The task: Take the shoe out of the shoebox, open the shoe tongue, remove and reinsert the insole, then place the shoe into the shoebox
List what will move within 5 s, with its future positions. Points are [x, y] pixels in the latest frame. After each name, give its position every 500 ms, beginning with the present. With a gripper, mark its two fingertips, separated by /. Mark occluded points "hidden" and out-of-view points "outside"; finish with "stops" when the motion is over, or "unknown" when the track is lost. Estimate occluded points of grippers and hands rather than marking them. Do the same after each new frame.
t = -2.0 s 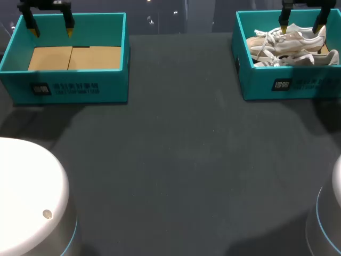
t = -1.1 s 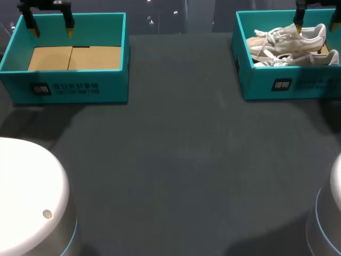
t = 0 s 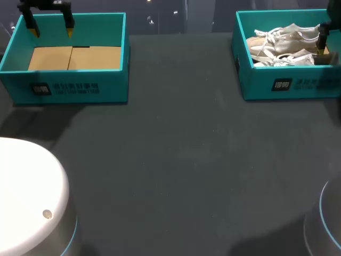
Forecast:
white sneaker: [296, 65] [296, 65] [296, 64] [296, 63] [296, 62] [298, 54] [303, 37] [295, 29] [275, 33] [257, 49] [240, 71]
robot's right gripper: [321, 56]/outside [324, 62]/outside [324, 69]/outside [330, 70]/[336, 69] [332, 66]/[338, 66] [334, 59]/[340, 59] outside outside [325, 30]/[332, 30] [301, 50]/[309, 49] [296, 64]/[303, 64]

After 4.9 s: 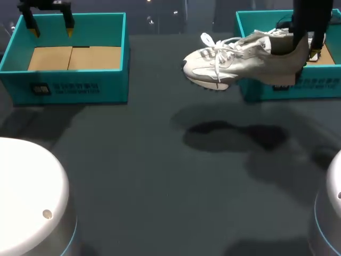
white sneaker: [247, 61] [212, 110] [213, 115] [203, 131] [194, 147] [188, 161] stops
dark blue insole: hidden [219, 110] [220, 115] [210, 130] [200, 146] [193, 158] stops
robot's right gripper: [301, 56]/[309, 55] [267, 101]/[274, 101] [267, 108]/[274, 108] [248, 133]/[254, 133] [240, 143]/[246, 143] [236, 152]/[242, 152] [235, 155]/[242, 155] [220, 145]/[249, 143] [229, 144]/[258, 136] [250, 151]/[268, 137] [268, 160]/[269, 141]

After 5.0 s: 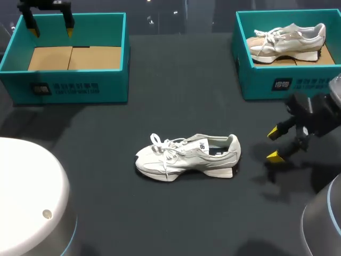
robot's right gripper: [268, 160]/[269, 141] [275, 159]/[274, 138] [274, 166]/[275, 144] [271, 165]/[273, 143] [258, 165]/[259, 143] [242, 168]/[243, 145] [232, 171]/[232, 148] [221, 172]/[220, 149] [217, 170]/[216, 150] stops

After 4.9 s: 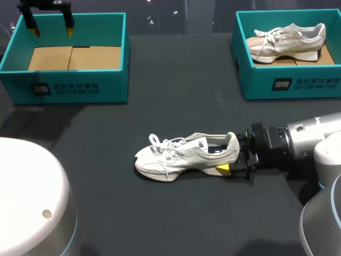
robot's left gripper: [41, 36]/[69, 36] [68, 48]/[97, 46] [99, 67]/[131, 68] [129, 84]/[161, 85] [136, 85]/[168, 87] [154, 111]/[187, 111] [170, 129]/[202, 129] [179, 135]/[209, 136] [184, 140]/[212, 142] [184, 143]/[206, 147] [189, 142]/[197, 143]

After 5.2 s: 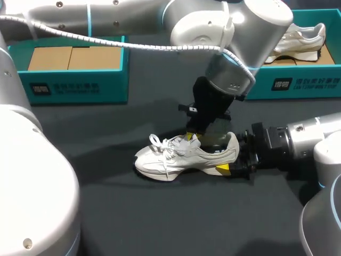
robot's left gripper: [190, 138]/[191, 139] [170, 136]/[171, 136] [148, 147]/[149, 147] [131, 151]/[141, 152] [132, 135]/[149, 138] [149, 107]/[165, 114] [168, 106]/[168, 106] [184, 113]/[184, 113] [197, 125]/[197, 125] [203, 134]/[203, 134] [202, 149]/[202, 149]

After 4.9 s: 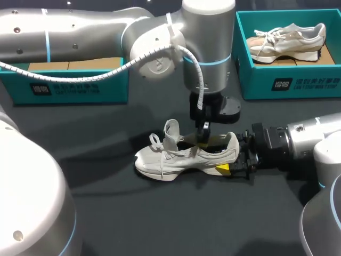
robot's left gripper: [204, 146]/[204, 146] [198, 156]/[198, 156] [198, 157]/[196, 165] [198, 159]/[198, 163] [197, 153]/[197, 153] [194, 147]/[194, 147] [196, 155]/[195, 157] [200, 156]/[198, 165] [198, 154]/[196, 162] [197, 153]/[196, 156] [195, 147]/[195, 148]

